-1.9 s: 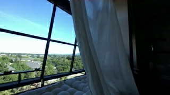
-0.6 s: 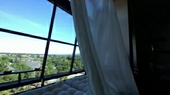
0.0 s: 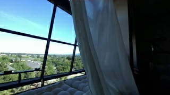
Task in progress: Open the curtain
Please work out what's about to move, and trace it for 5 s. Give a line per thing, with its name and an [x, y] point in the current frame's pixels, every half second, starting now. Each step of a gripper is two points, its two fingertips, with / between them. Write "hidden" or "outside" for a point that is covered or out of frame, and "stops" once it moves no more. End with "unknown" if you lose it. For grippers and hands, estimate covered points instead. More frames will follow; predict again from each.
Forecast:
sheer white curtain: [103, 48] [103, 48] [103, 48] [103, 48] [104, 48] [104, 48] [104, 48] [104, 48] [100, 47] [118, 46] [116, 47]
gripper: outside outside outside outside/[87, 3] outside/[88, 3] outside/[88, 4] outside/[83, 2] outside outside outside outside

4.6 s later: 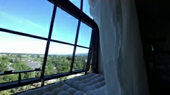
sheer white curtain: [121, 46] [114, 47] [92, 47] [128, 48] [137, 48] [137, 48] [136, 47] [128, 46] [113, 47] [97, 49] [96, 48]

